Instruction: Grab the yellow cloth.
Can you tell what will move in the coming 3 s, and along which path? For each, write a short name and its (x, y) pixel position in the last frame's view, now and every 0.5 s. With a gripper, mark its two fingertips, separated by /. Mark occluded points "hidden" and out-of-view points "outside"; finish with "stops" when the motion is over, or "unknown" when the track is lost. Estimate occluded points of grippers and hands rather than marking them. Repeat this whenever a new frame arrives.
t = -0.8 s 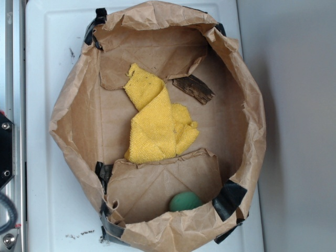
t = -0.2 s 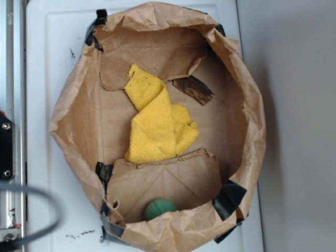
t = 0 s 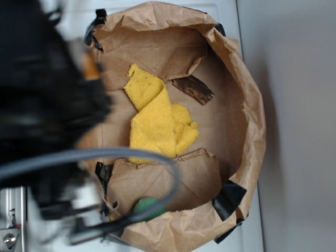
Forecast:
yellow cloth: (157, 121) (157, 121) (157, 121) (159, 123) (166, 123) (180, 121) (189, 120)
green ball: (150, 213) (147, 210) (147, 204) (153, 201) (155, 198) (154, 196) (153, 195)
black robot gripper: (66, 92)/(63, 157) (129, 88)/(126, 150) (147, 93)/(143, 148) (152, 107)/(149, 140) (159, 114)/(157, 132) (170, 111)/(168, 125) (177, 109)/(175, 121)

